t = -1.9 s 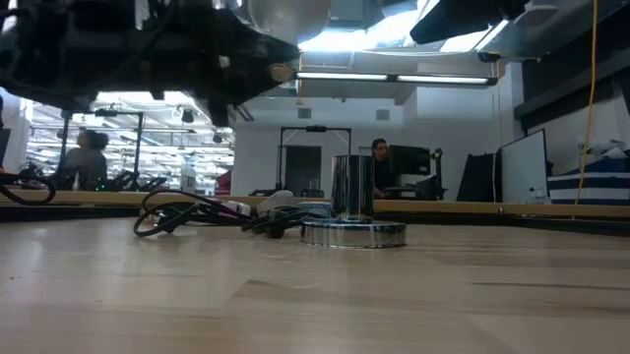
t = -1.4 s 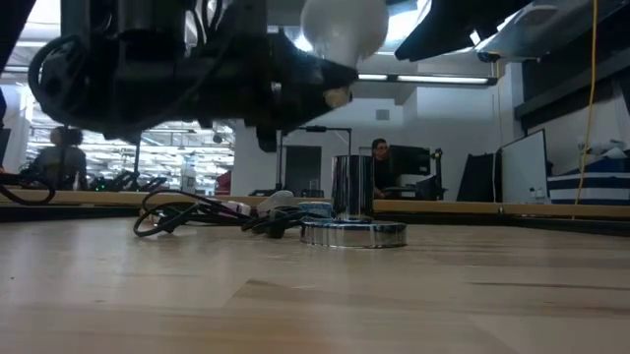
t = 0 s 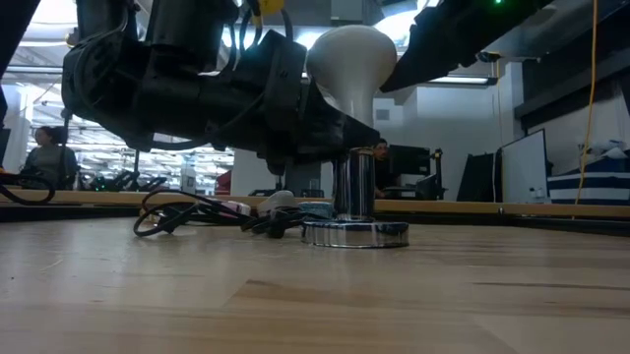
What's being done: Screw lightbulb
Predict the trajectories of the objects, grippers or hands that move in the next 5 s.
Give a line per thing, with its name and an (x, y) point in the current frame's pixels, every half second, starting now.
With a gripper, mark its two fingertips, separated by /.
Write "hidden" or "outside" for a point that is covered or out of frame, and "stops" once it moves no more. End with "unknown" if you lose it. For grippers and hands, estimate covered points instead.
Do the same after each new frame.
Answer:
robot's left gripper: (369, 145)/(376, 138) (365, 144)/(372, 138) (361, 156)/(368, 152) (360, 161)/(367, 157) (360, 163)/(366, 159) (359, 163)/(366, 159) (359, 161)/(369, 153) (359, 147)/(370, 137) (357, 143)/(370, 132) (350, 118)/(365, 104) (354, 113)/(367, 97)
robot's right gripper: (383, 76)/(397, 71) (384, 77)/(392, 76) (384, 77)/(393, 75) (394, 36)/(405, 35) (365, 23)/(378, 31) (347, 27)/(361, 40) (346, 30)/(357, 44) stops

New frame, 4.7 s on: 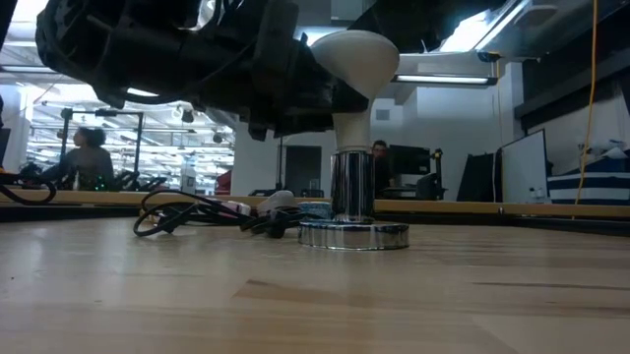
robot's left gripper: (350, 116)/(364, 102) (354, 114)/(368, 98) (357, 114)/(367, 103) (357, 117)/(366, 107) (357, 118)/(366, 108) (356, 120)/(366, 111) (356, 123)/(366, 114) (355, 126)/(365, 117) (351, 133)/(361, 126) (344, 153)/(352, 149) (344, 151)/(353, 147)
robot's right gripper: (346, 32)/(357, 45) (346, 31)/(357, 44) (346, 31)/(357, 44) (355, 16)/(364, 28) outside outside/(450, 4) (428, 116)/(429, 133) (407, 183)/(418, 185) (422, 167)/(428, 169) (423, 170)/(423, 161) (420, 144)/(421, 139)

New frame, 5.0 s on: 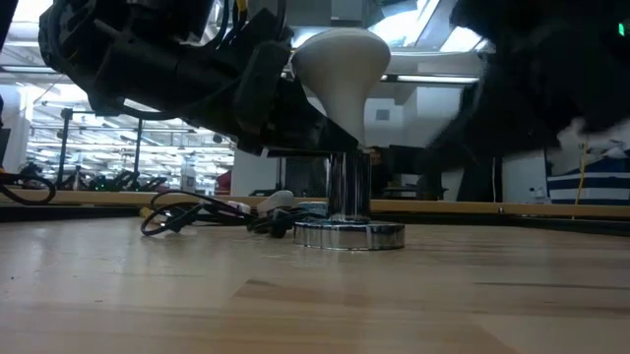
robot's left gripper: (344, 151)/(353, 147) (344, 150)/(353, 146) (344, 149)/(353, 145) (345, 149)/(354, 145) (345, 148)/(355, 141) (345, 147)/(354, 144) (342, 150)/(356, 142) (350, 125)/(365, 110) (352, 120)/(362, 109) stops
robot's right gripper: (420, 144)/(421, 139) (399, 5)/(420, 6) (360, 13)/(381, 14) (347, 25)/(366, 29) (348, 27)/(366, 31) (348, 28)/(366, 32) (347, 28)/(366, 31) (347, 27)/(366, 31) (348, 27)/(366, 29) (359, 17)/(374, 22) (351, 2)/(365, 14)

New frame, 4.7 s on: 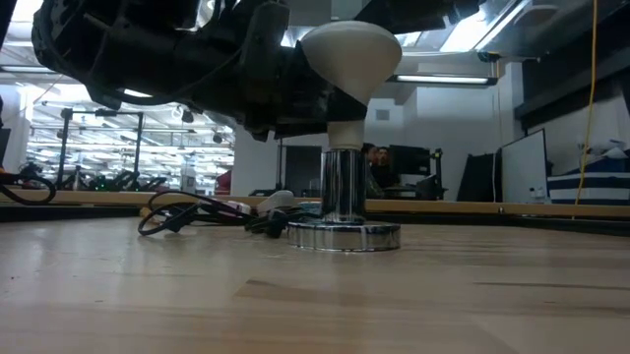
robot's left gripper: (354, 117)/(363, 109) (353, 119)/(362, 112) (351, 126)/(360, 117) (349, 132)/(358, 124) stops
robot's right gripper: (356, 12)/(370, 20) (351, 2)/(365, 14) (348, 7)/(363, 18) outside/(367, 4) outside (443, 105)/(424, 117) (387, 193)/(389, 186) (390, 207)/(391, 198) (387, 199)/(391, 189) (387, 168)/(389, 163) (373, 217)/(378, 207)

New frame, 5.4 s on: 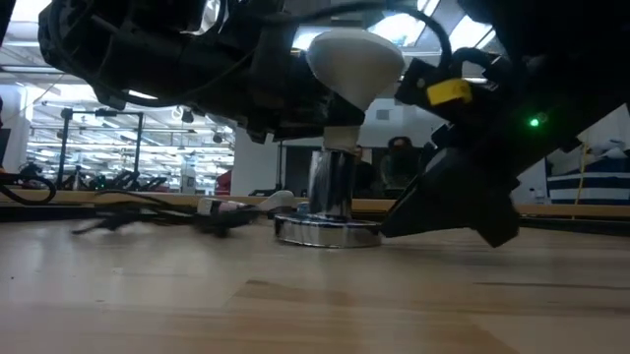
chrome lamp base with cord: (330, 206) (320, 208) (322, 208) (339, 208) (343, 208) (345, 208) (345, 208) (345, 208) (341, 208) stops
robot's right gripper: (381, 211)/(388, 200) (384, 203)/(391, 192) (397, 103)/(406, 96) (381, 79)/(390, 73) (368, 82)/(376, 76) (367, 86)/(374, 80) (385, 122)/(386, 121) (389, 191)/(389, 184) (395, 204)/(398, 194) (397, 182)/(400, 173) (387, 200)/(391, 190)

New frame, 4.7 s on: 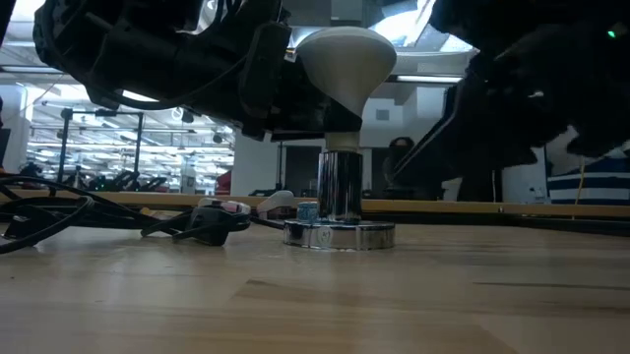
white lightbulb: (345, 84) (345, 86) (356, 90) (362, 90) (343, 83) (335, 82) (335, 81) (334, 81) (332, 80) (329, 81) (327, 84)
chrome lamp base with cord: (340, 208) (337, 208) (323, 208) stops
robot's right gripper: (395, 162)/(397, 157) (379, 215)/(384, 203) (380, 209)/(388, 198) (397, 135)/(405, 127) (384, 81)/(393, 74) (376, 77)/(384, 70) stops

